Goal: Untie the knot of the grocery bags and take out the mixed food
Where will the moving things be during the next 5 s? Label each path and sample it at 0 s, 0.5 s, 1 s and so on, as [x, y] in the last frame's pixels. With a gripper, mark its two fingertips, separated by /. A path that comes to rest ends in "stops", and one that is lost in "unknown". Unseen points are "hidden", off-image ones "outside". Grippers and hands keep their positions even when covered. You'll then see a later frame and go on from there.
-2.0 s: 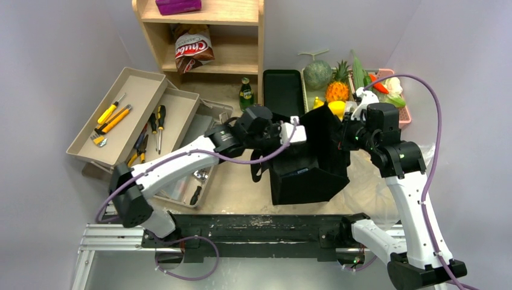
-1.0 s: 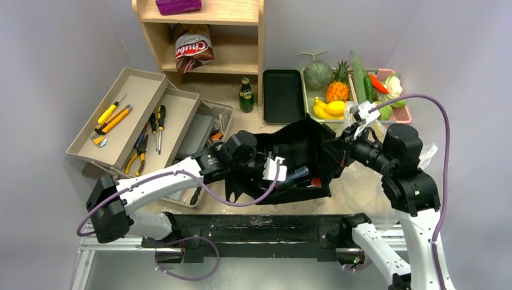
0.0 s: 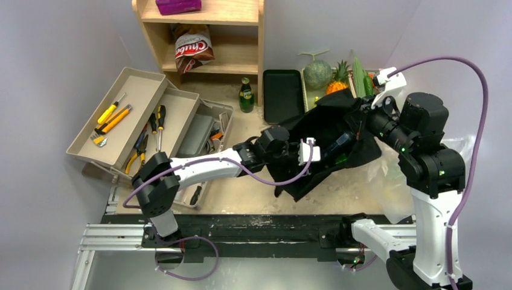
black fabric bag: [322, 144] [298, 162] [295, 164] [293, 165] [296, 161] [298, 158] [299, 159] [299, 158] [302, 157] stops
blue drink can: [338, 143] [306, 159] hidden hidden hidden hidden [291, 163] hidden hidden hidden hidden
green glass bottle: [342, 159] hidden hidden hidden hidden hidden [301, 173] hidden hidden hidden hidden
red-labelled drink: hidden [332, 157] hidden hidden hidden hidden [323, 163] [323, 163] hidden hidden hidden
clear plastic bag: [414, 175] [393, 174] [393, 168] [392, 164] stops
robot's left gripper: [310, 152]/[311, 171] [272, 165]/[278, 184] [279, 178]/[278, 196] [283, 160]/[289, 180] [282, 159]/[289, 176] [272, 176]/[272, 176] [270, 163]/[270, 163] [286, 163]/[289, 176] [290, 151]/[297, 171] [289, 155]/[294, 167] [277, 174]/[277, 174]
robot's right gripper: [344, 114]/[344, 114] [312, 139]/[312, 139] [292, 139]/[292, 139] [289, 146]/[289, 146] [293, 142]/[293, 142] [298, 142]/[298, 142] [308, 143]/[308, 143] stops

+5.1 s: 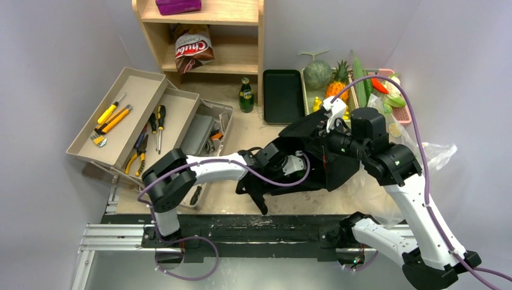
black fabric bag: [303, 157] [304, 156] [305, 155] [304, 156] [302, 158] [300, 159] [298, 159] [295, 159] [297, 165] stops
blue drink can: hidden hidden hidden hidden hidden [262, 163] [259, 155] [253, 132] [254, 115] [247, 108] [235, 100]
green glass bottle: hidden [305, 172] [304, 173] [301, 174] [294, 176] [291, 177] [291, 176] [292, 175] [297, 181] stops
robot's left gripper: [274, 172]/[275, 175] [287, 152]/[294, 168] [285, 153]/[294, 167] [279, 162]/[284, 172] [269, 162]/[274, 173] [262, 157]/[267, 169] [257, 153]/[261, 167] [247, 122]/[252, 137] [248, 100]/[255, 110] [245, 97]/[253, 105] [233, 87]/[241, 94]
robot's right gripper: [306, 147]/[306, 147] [305, 144]/[305, 144] [304, 142]/[304, 142] [303, 142]/[303, 142] [305, 139]/[305, 139] [308, 137]/[308, 137] [306, 138]/[307, 137] [313, 137]/[313, 137] [323, 149]/[323, 149] stops

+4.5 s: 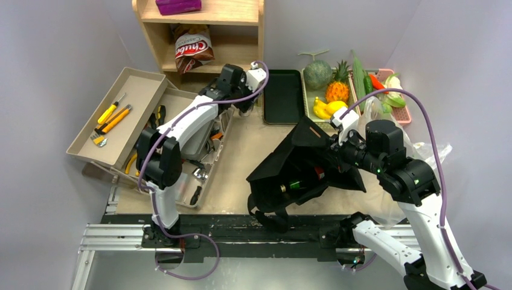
blue drink can: [246, 107] [234, 99] hidden hidden hidden hidden hidden hidden hidden [208, 91] [208, 91]
robot's left gripper: [243, 95]/[251, 103] [232, 86]/[241, 93] [220, 86]/[229, 92] [210, 89]/[220, 93] [206, 89]/[217, 92] [206, 89]/[217, 92] [202, 86]/[217, 90] [201, 84]/[219, 88] [204, 85]/[223, 91] [239, 106]/[241, 108] [239, 123]/[240, 123]

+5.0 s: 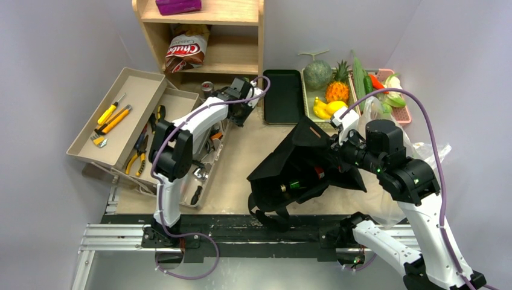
black fabric bag: [299, 167] [299, 167] [299, 167] [300, 167] [301, 167] [302, 167] [302, 167] [302, 167] [303, 168] [306, 173] [309, 178]
green glass bottle: hidden [246, 96] [246, 96] [246, 96] [246, 96] [245, 95] [241, 94] [233, 92] [228, 91] stops
robot's left gripper: [239, 123]/[240, 123] [229, 107]/[229, 107] [227, 108]/[232, 113] [250, 111]/[251, 121] [256, 108]/[255, 117] [256, 107]/[254, 115] [251, 104]/[250, 111] [242, 100]/[241, 108] [244, 105]/[245, 115] [261, 121]/[263, 136] [297, 181]/[292, 190]

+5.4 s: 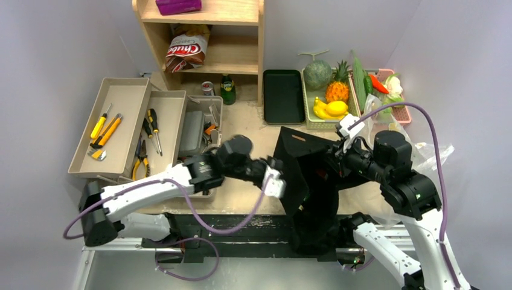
black fabric bag: [316, 181] [314, 174] [307, 168] [308, 159] [310, 155] stops
green glass bottle: [309, 196] hidden [301, 182] hidden hidden hidden [304, 169] [304, 169] hidden hidden [305, 171]
robot's left gripper: [290, 171]/[287, 182] [307, 167]/[303, 182] [300, 175]/[299, 184] [270, 159]/[271, 171] [294, 161]/[293, 178] [286, 158]/[287, 171] [276, 168]/[276, 168] [275, 155]/[275, 155] [290, 160]/[291, 177] [284, 169]/[285, 174] [276, 170]/[276, 170]
robot's right gripper: [321, 153]/[321, 153] [315, 127]/[315, 127] [321, 127]/[321, 127] [318, 141]/[318, 141] [316, 137]/[316, 137] [312, 137]/[312, 137] stops

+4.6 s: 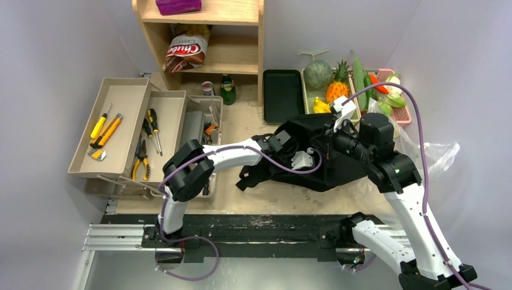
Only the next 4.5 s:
black fabric bag: [308, 155] [310, 155] [311, 156] [311, 159] [309, 163] [307, 166] [305, 166] [305, 165] [300, 165] [296, 165]
robot's left gripper: [282, 172]/[282, 172] [276, 164]/[276, 164] [275, 163]/[275, 170] [304, 174]/[303, 184] [290, 177]/[290, 188] [317, 184]/[315, 197] [295, 171]/[301, 185] [294, 179]/[296, 183] [278, 179]/[279, 184] [274, 170]/[274, 176]
robot's right gripper: [310, 140]/[310, 140] [312, 141]/[312, 141] [313, 143]/[313, 143] [312, 155]/[326, 145] [322, 156]/[322, 156] [312, 140]/[312, 140] stops

